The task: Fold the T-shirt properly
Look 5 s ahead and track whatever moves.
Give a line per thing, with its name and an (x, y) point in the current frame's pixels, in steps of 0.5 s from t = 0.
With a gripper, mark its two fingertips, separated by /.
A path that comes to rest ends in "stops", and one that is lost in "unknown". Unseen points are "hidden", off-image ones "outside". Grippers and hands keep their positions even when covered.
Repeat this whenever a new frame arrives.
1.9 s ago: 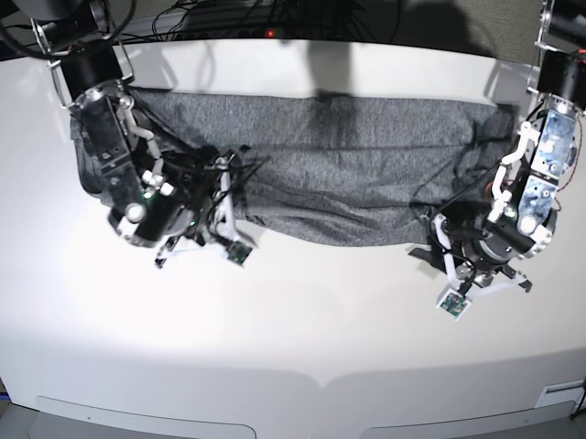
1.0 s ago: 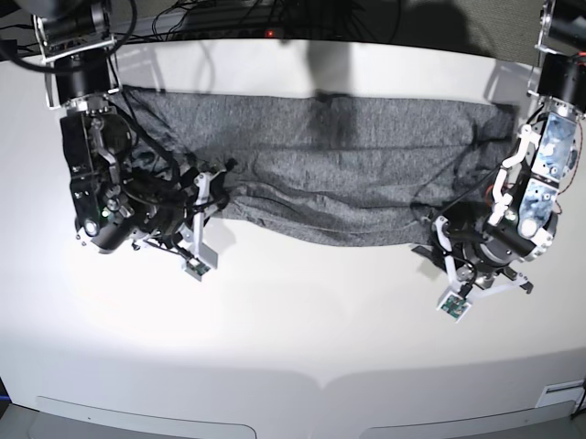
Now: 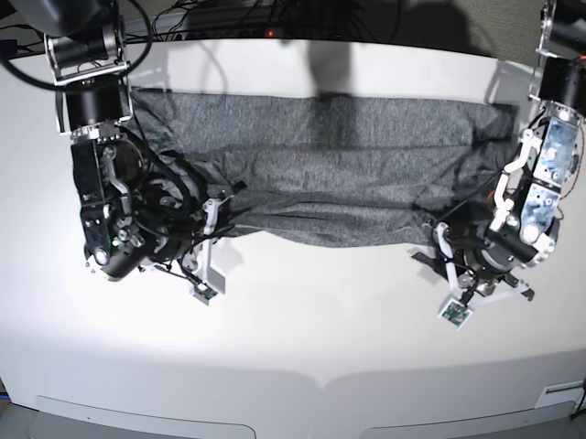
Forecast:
robot's left gripper: (454, 279)/(454, 278) (471, 266)/(470, 266) (457, 215)/(457, 215) (459, 175)/(458, 174) (452, 177)/(451, 177) (459, 169)/(446, 158) (434, 198)/(421, 187) (501, 221)/(487, 214) (513, 228)/(500, 221) (520, 247)/(481, 228) (503, 228)/(466, 205)
robot's right gripper: (225, 239)/(225, 240) (196, 223)/(195, 224) (174, 181)/(174, 182) (136, 163)/(136, 164) (147, 155)/(138, 164) (148, 155)/(138, 165) (189, 227)/(177, 234) (192, 214)/(180, 221) (145, 227)/(132, 232) (77, 213)/(65, 213) (84, 215)/(72, 215)

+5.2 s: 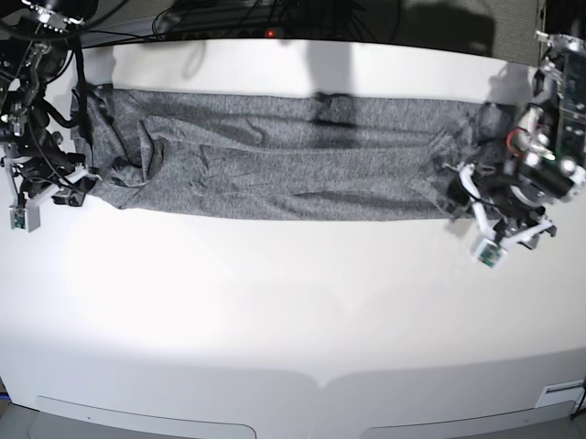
grey T-shirt: (293, 155) (293, 155) (293, 155) (293, 155) (293, 155) (293, 155) (293, 155) (292, 155) (288, 158) (270, 158) (246, 156)
robot's left gripper: (488, 231)/(452, 208) (518, 179)/(493, 172) (505, 166)/(487, 169) (469, 163)/(453, 166) (470, 165)/(454, 168) (471, 170)/(455, 173) (466, 162)/(464, 162) (464, 161)/(462, 162) (457, 192)/(455, 192) (420, 183)/(418, 183) (339, 194)/(337, 193)
robot's right gripper: (84, 214)/(72, 214) (92, 214)/(81, 214) (93, 213)/(82, 213) stops

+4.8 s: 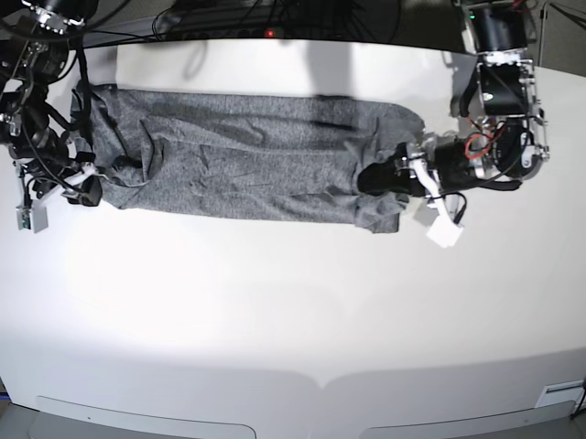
grey T-shirt: (253, 156) (236, 155) (233, 155) (231, 155) (229, 155) (229, 155) (229, 155) (229, 155) (229, 155) (235, 156) (262, 158)
robot's left gripper: (365, 185)/(363, 184) (330, 187)/(328, 186) (303, 181)/(301, 180) (290, 183)/(285, 181) (258, 187)/(232, 172) (289, 196)/(261, 176) (271, 214)/(243, 193) (248, 258)/(222, 225) (269, 262)/(240, 227) (357, 250)/(328, 220) (412, 229)/(383, 202)
robot's right gripper: (97, 214)/(86, 214) (97, 214)/(86, 214) (97, 214)/(86, 214) (98, 214)/(87, 214) (98, 214)/(87, 214) (102, 213)/(91, 214) (63, 191)/(30, 196) (91, 160)/(66, 158) (110, 156)/(88, 152) (114, 153)/(112, 152) (172, 195)/(171, 195)

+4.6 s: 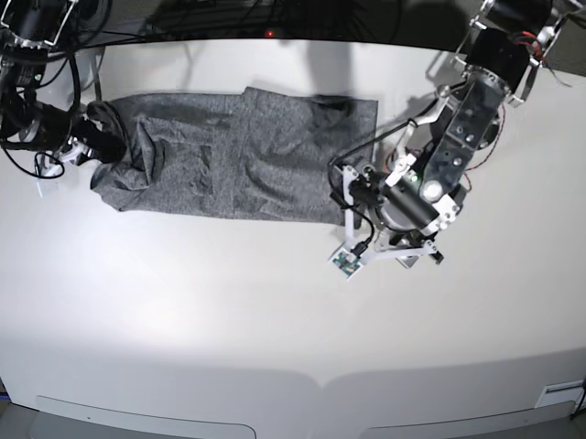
grey T-shirt: (236, 156) (269, 158) (301, 160) (333, 154) (365, 142) (376, 135) (377, 134) (377, 134) (377, 134) (374, 136) (371, 138)
robot's left gripper: (374, 241)/(346, 212) (409, 229)/(381, 202) (448, 252)/(418, 227) (465, 256)/(434, 232) (520, 278)/(491, 255) (545, 282)/(518, 260) (568, 298)/(539, 280) (488, 216)/(453, 197) (471, 142)/(437, 125) (461, 153)/(431, 136) (413, 207)/(385, 184)
robot's right gripper: (116, 164)/(115, 163) (198, 190)/(197, 190) (303, 211)/(302, 211) (383, 192)/(381, 194) (414, 174)/(409, 178) (448, 150)/(432, 168) (437, 223)/(417, 240) (343, 257)/(318, 271) (393, 204)/(374, 230) (386, 172)/(367, 197) (366, 149)/(348, 172)

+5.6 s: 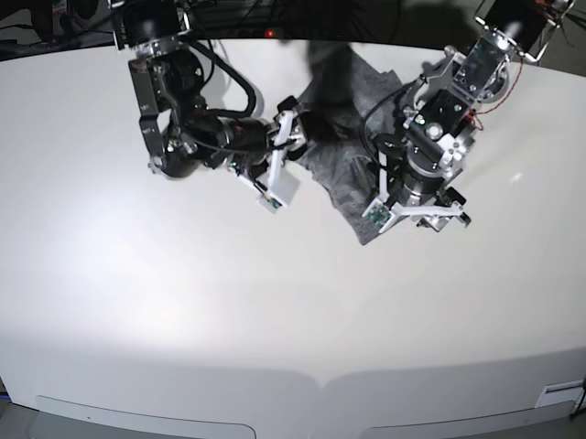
grey T-shirt: (366, 142) (347, 139) (324, 134) stops
robot's left gripper: (416, 221)/(390, 195) (382, 216)/(357, 188) (346, 235)/(321, 204) (378, 253)/(353, 221) (376, 159)/(352, 129) (374, 157)/(349, 126) (370, 162)/(346, 131) (362, 144)/(358, 138) (374, 166)/(360, 151) (366, 154)/(365, 152) (370, 158)/(370, 158)
robot's right gripper: (324, 131)/(303, 151) (276, 134)/(252, 153) (233, 178)/(206, 194) (268, 226)/(242, 254) (281, 191)/(266, 207) (293, 184)/(281, 196) (298, 190)/(296, 191) stops

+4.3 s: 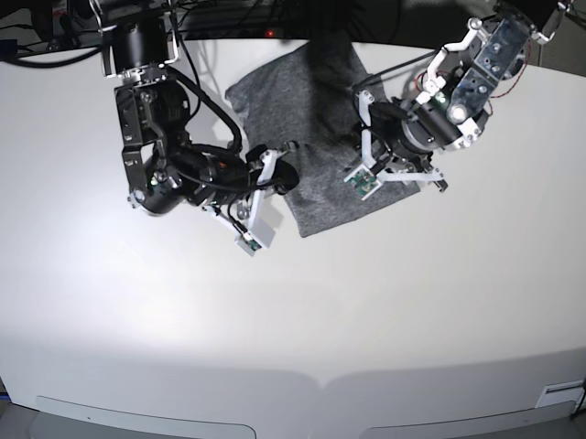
grey T-shirt: (324, 134) (324, 135) (324, 136) (325, 138) (327, 142) (329, 145) (332, 156) (338, 179) (342, 193) stops
robot's left gripper: (373, 164)/(359, 148) (370, 156)/(369, 156) (381, 167)/(381, 167) (393, 196)/(392, 196) (389, 191)/(388, 191) (389, 191)/(389, 191) (403, 205)/(403, 204) (404, 233)/(404, 233) (407, 225)/(407, 225) (426, 236)/(419, 229) (447, 247)/(422, 230)
robot's right gripper: (299, 190)/(298, 191) (299, 191)/(298, 191) (301, 199)/(300, 200) (297, 217)/(296, 217) (305, 187)/(293, 198) (305, 204)/(304, 205) (310, 242)/(308, 244) (335, 281)/(333, 282) (347, 290)/(342, 294) (361, 301)/(343, 315) (334, 286)/(316, 300)

